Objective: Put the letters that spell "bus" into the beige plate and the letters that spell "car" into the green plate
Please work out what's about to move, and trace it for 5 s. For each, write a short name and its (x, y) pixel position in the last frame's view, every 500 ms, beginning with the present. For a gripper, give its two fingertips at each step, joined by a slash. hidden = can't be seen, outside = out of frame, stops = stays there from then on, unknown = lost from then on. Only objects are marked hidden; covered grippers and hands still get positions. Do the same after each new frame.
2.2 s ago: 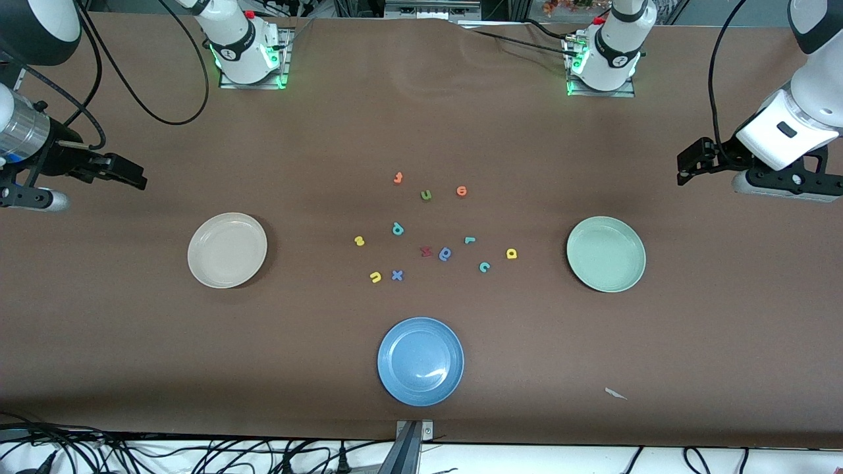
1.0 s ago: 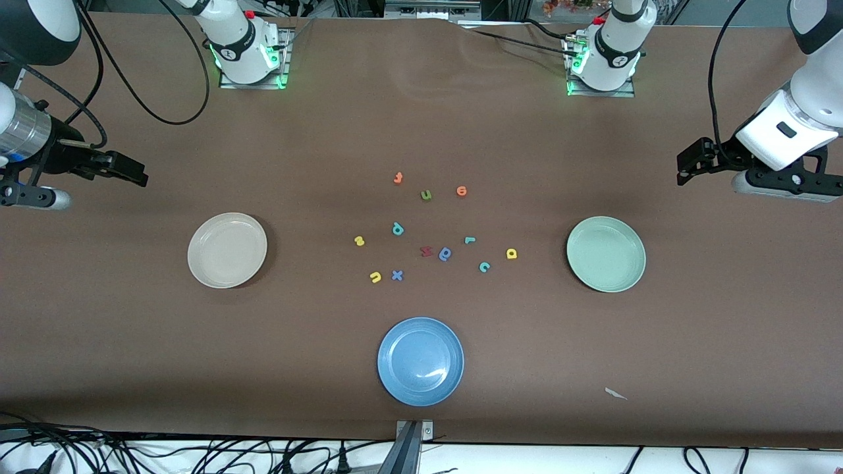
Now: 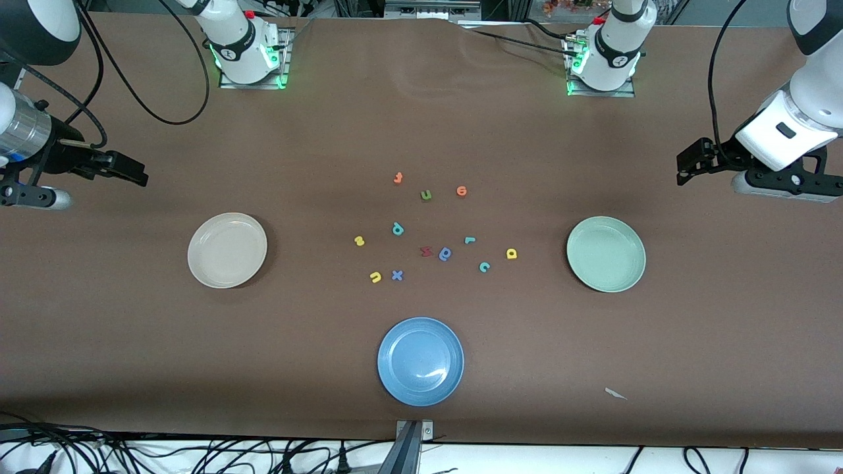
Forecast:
robot's left gripper: (679, 180)/(730, 186) (679, 180)/(730, 186) (679, 180)/(730, 186) (679, 180)/(730, 186) (679, 180)/(730, 186) (679, 180)/(730, 186) (679, 180)/(730, 186) (675, 181)/(726, 187) (623, 200)/(670, 210) (538, 237)/(579, 244) (505, 247)/(541, 254)
robot's right gripper: (97, 176)/(144, 182) (97, 176)/(144, 182) (97, 175)/(144, 182) (97, 175)/(144, 181) (97, 175)/(144, 181) (97, 175)/(144, 181) (97, 175)/(144, 181) (115, 181)/(161, 186) (158, 189)/(203, 197) (283, 212)/(321, 224) (356, 219)/(388, 232)

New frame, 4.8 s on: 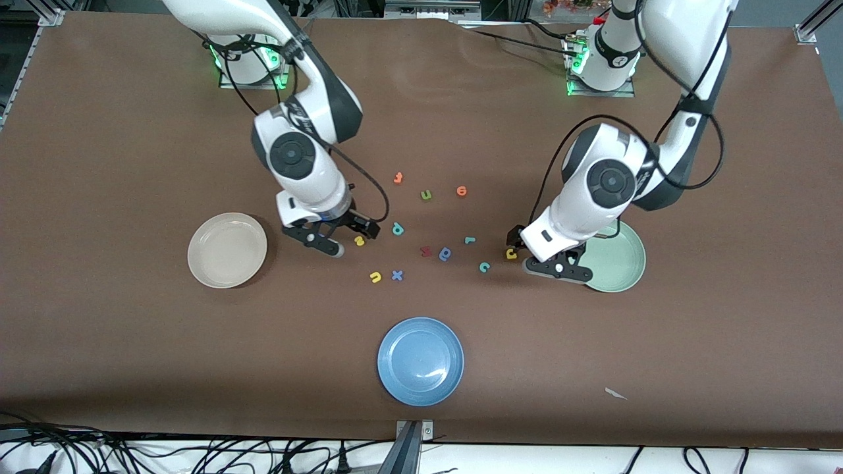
teal letter b: (398, 229) (398, 229) (398, 229) (398, 229) (398, 229) (398, 229) hidden hidden hidden hidden (237, 244)
yellow letter a: (511, 253) hidden hidden hidden hidden hidden hidden hidden (605, 269) stops
robot's left gripper: (515, 248)/(552, 255) (496, 247)/(530, 254) (491, 245)/(522, 253) (500, 250)/(510, 252) (506, 246)/(516, 248) (572, 246)/(583, 250) (589, 245)/(607, 252) (555, 246)/(590, 258) (502, 258)/(538, 271) (484, 265)/(514, 283) (473, 258)/(495, 275)
robot's right gripper: (335, 220)/(368, 235) (378, 216)/(409, 228) (377, 221)/(406, 231) (382, 226)/(408, 236) (389, 230)/(409, 237) (393, 231)/(406, 236) (394, 232)/(403, 235) (369, 230)/(378, 234) (284, 237)/(294, 238) (230, 236)/(240, 235) (218, 238)/(237, 238)

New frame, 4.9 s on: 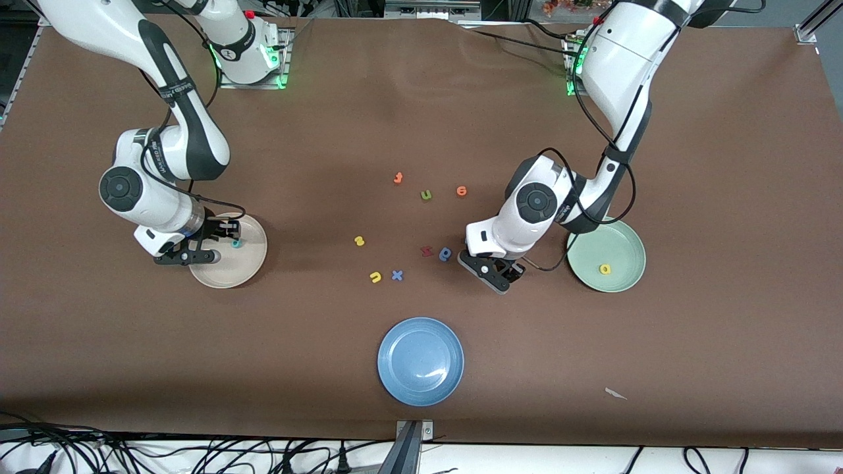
yellow letter s: (360, 241) hidden hidden hidden hidden hidden hidden hidden hidden (228, 241) hidden
robot's left gripper: (473, 258)/(497, 276) (471, 256)/(488, 269) (476, 260)/(485, 267) (486, 256)/(493, 261) (541, 244)/(548, 250) (579, 247)/(587, 252) (572, 240)/(592, 256) (520, 224)/(554, 239) (470, 231)/(505, 238) (458, 241)/(488, 247) (455, 232)/(476, 238)
robot's right gripper: (219, 238)/(235, 238) (254, 233)/(288, 238) (327, 241)/(359, 249) (350, 243)/(382, 251) (349, 246)/(374, 252) (348, 243)/(367, 248) (351, 241)/(362, 244) (350, 243)/(359, 245) (285, 242)/(295, 243) (225, 239)/(237, 239) (245, 242)/(279, 244)

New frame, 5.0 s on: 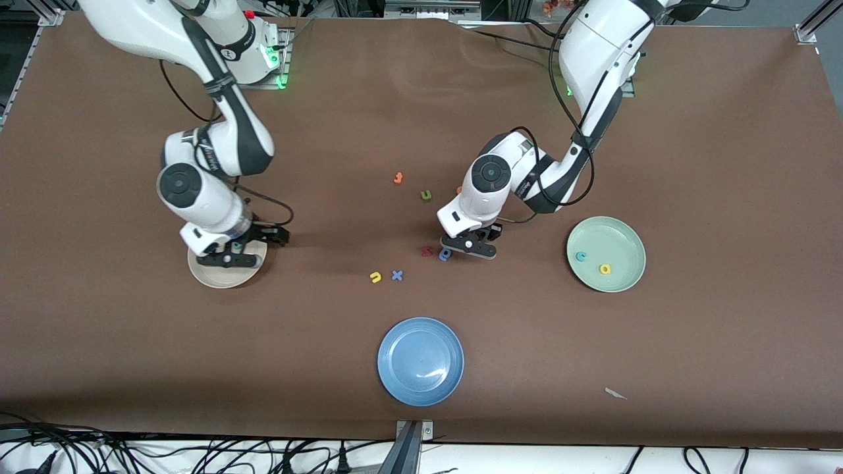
yellow letter u: (375, 276) (375, 276) (375, 276) (375, 276) (375, 276) (375, 276) hidden hidden hidden hidden (207, 246)
robot's left gripper: (455, 232)/(476, 237) (460, 235)/(476, 239) (464, 237)/(473, 239) (486, 238)/(495, 241) (545, 252)/(554, 258) (590, 244)/(598, 251) (580, 232)/(605, 252) (579, 217)/(620, 232) (670, 184)/(721, 190) (676, 160)/(728, 166) (689, 165)/(741, 169)
robot's right gripper: (246, 242)/(280, 244) (310, 259)/(345, 257) (345, 267)/(379, 264) (355, 276)/(389, 273) (356, 277)/(386, 274) (360, 278)/(380, 276) (365, 278)/(377, 277) (352, 273)/(362, 273) (264, 249)/(275, 247) (202, 239)/(218, 237) (213, 237)/(250, 238)

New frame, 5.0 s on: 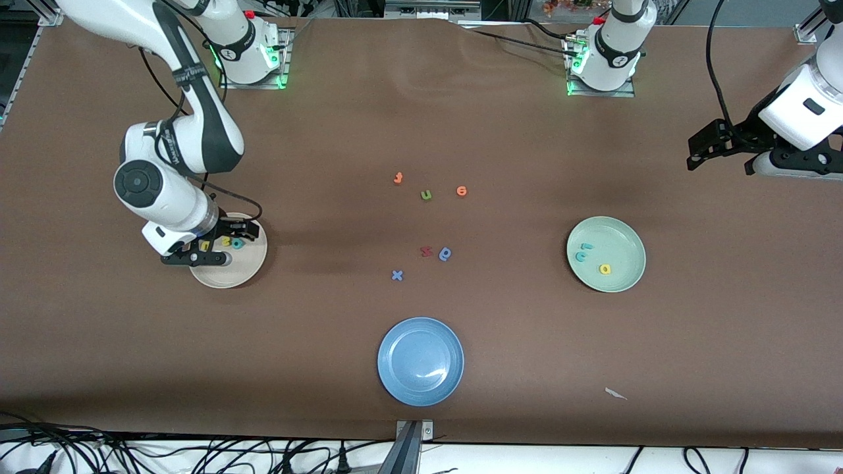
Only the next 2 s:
robot's left gripper: (689, 164)/(741, 168) (688, 154)/(741, 158) (682, 156)/(735, 161) (663, 156)/(716, 162) (664, 159)/(715, 164)
robot's right gripper: (213, 237)/(250, 238) (169, 203)/(214, 206) (114, 181)/(160, 188) (86, 165)/(133, 172) (92, 164)/(140, 170)

